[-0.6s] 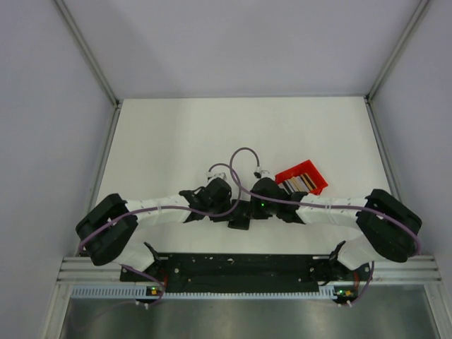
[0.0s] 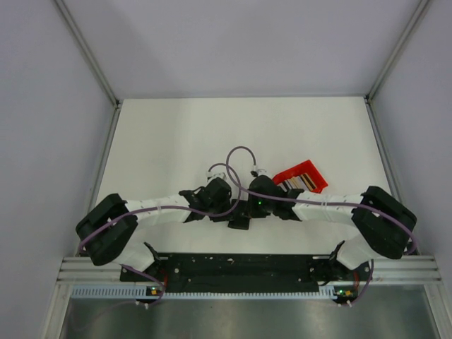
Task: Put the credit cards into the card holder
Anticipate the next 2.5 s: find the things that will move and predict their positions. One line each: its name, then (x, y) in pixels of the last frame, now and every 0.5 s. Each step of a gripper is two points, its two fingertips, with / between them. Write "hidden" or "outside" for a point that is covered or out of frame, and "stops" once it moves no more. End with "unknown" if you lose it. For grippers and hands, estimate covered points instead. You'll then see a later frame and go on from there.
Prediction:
robot's left gripper: (231, 218)/(234, 218) (231, 218)/(233, 218) (231, 218)/(233, 218) (225, 218)/(235, 217) (205, 202)/(228, 198) (186, 194)/(208, 187)
robot's right gripper: (244, 213)/(244, 213) (244, 213)/(244, 213) (243, 214)/(244, 214) (246, 208)/(250, 208) (263, 190)/(281, 190) (284, 184)/(304, 187)

